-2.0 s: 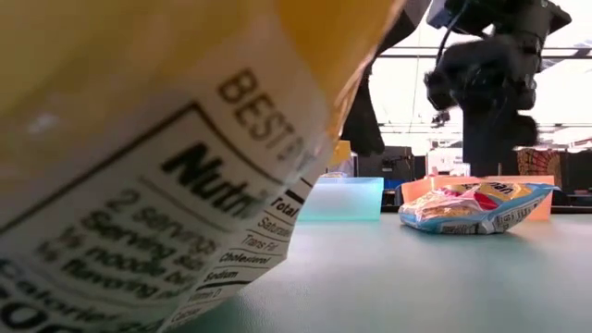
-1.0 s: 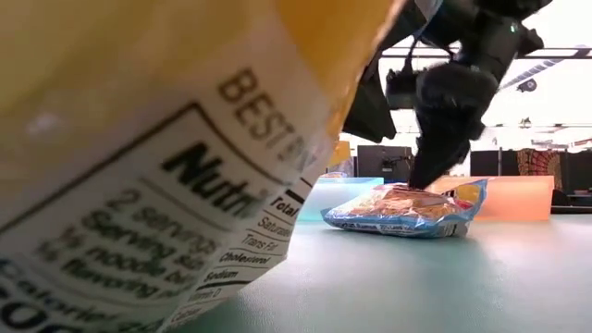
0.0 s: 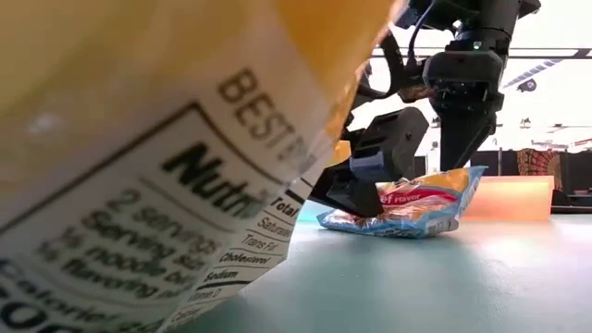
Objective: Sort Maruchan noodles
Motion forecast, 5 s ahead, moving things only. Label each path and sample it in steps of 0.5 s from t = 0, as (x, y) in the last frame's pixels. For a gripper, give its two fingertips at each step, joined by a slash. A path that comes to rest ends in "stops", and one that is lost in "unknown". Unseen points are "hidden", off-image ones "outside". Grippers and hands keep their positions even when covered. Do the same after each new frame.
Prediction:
blue beef ramen packet: (405, 206) (401, 203) (401, 203) (403, 204) (403, 205) (403, 205) (403, 205) (402, 207) (398, 207) (399, 205) (401, 189)
left gripper: (372, 217)/(381, 211) (368, 220)/(378, 214) (369, 220)/(379, 214) (371, 220)/(381, 214) (372, 220)/(382, 214) (372, 220)/(382, 214) (372, 220)/(382, 214) (372, 220)/(382, 214) (373, 220)/(383, 214) (352, 219)/(364, 213) (336, 211)/(348, 206)
right gripper: (442, 180)/(449, 181) (432, 176)/(438, 178) (430, 156)/(437, 168) (426, 158)/(439, 172) (409, 172)/(431, 184) (404, 179)/(431, 192) (404, 182)/(433, 200) (400, 190)/(430, 211) (394, 197)/(423, 213) (399, 196)/(422, 210) (407, 177)/(423, 191)

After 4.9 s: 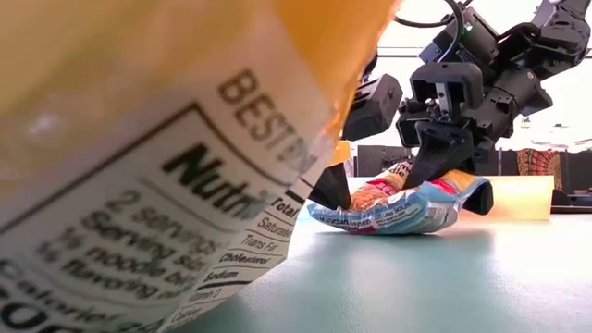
blue beef ramen packet: (398, 202) (415, 141) (403, 106) hidden hidden hidden (328, 186) (328, 195) stops
left gripper: (337, 211)/(349, 206) (334, 209)/(347, 207) (337, 207)/(350, 204) (330, 209)/(342, 207) (321, 213)/(332, 211) (312, 216)/(322, 215) (273, 213)/(282, 211) outside outside outside outside
right gripper: (403, 191)/(421, 204) (422, 123)/(433, 138) (399, 99)/(405, 109) (374, 110)/(380, 120) (352, 128)/(357, 138) (329, 146)/(335, 157) (320, 159)/(335, 169) (311, 159)/(329, 169) (310, 142)/(326, 153) outside outside

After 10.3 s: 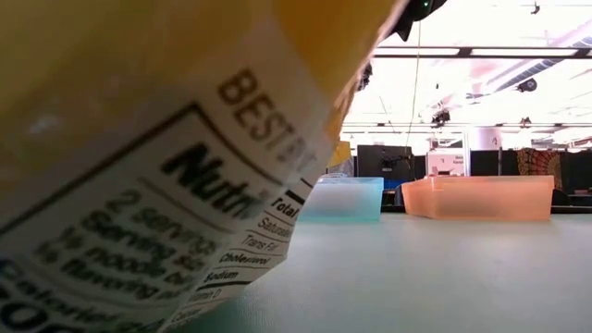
blue beef ramen packet: hidden hidden hidden hidden (305, 209) (344, 211) (367, 212) (364, 212) (364, 213) (385, 210) (353, 209)
left gripper: outside outside outside outside (310, 194)/(320, 191) (328, 189)/(338, 186) (327, 191)/(337, 189) (314, 199)/(324, 195) (313, 201)/(325, 197) (347, 205)/(359, 199) (319, 200)/(328, 196)
right gripper: outside outside outside (305, 124)/(320, 134) (322, 92)/(336, 103) (348, 70)/(358, 81) (387, 74)/(395, 84) (417, 62)/(423, 71) (426, 10)/(430, 19) (422, 9)/(426, 22) (425, 35)/(429, 49)

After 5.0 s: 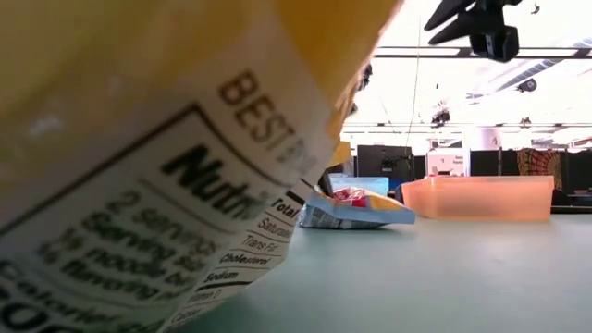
blue beef ramen packet: (353, 209) (353, 209) (347, 207) (334, 204) (330, 203) (328, 201) (326, 201) (325, 201) (327, 186) (331, 157) (336, 129)
left gripper: (324, 201)/(333, 197) (306, 197)/(316, 193) (310, 204)/(321, 199) (293, 212)/(304, 207) (288, 215)/(299, 209) (287, 215)/(298, 209) (286, 215)/(297, 209) (285, 215)/(296, 209) outside outside outside
right gripper: (425, 30)/(428, 43) (430, 98)/(438, 109) (418, 124)/(429, 135) (395, 125)/(409, 140) (370, 151)/(394, 170) (342, 165)/(368, 186) (327, 171)/(354, 194) (322, 177)/(349, 201) (324, 165)/(348, 186) (332, 137)/(349, 153) (340, 108)/(351, 120)

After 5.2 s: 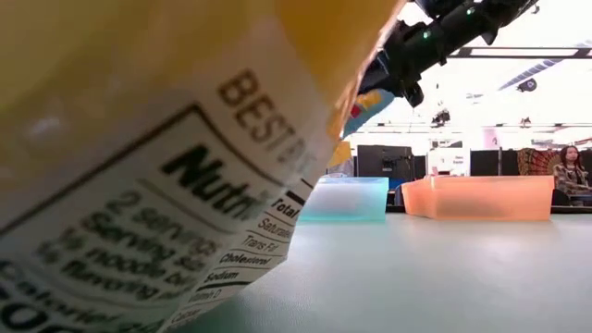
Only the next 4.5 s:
blue beef ramen packet: (338, 116) (350, 144) (342, 191) (342, 191) (342, 191) (342, 191) (342, 191) hidden (342, 191) (342, 191)
yellow creamy chicken ramen packet: (157, 139) (157, 139) (157, 139) (157, 139) (157, 139) (157, 139) (157, 139) (254, 193) (298, 211) (302, 209)
left gripper: outside outside outside outside outside outside outside (248, 215)/(272, 200) (312, 185)/(331, 175) (302, 142)/(316, 137)
right gripper: (344, 95)/(352, 105) (344, 127)/(351, 133) (340, 146)/(354, 159) (352, 112)/(359, 122) (375, 88)/(383, 97) (398, 65)/(406, 71) (422, 42)/(430, 45) (438, 12)/(460, 16) (437, 47)/(451, 77) (385, 100)/(401, 140)

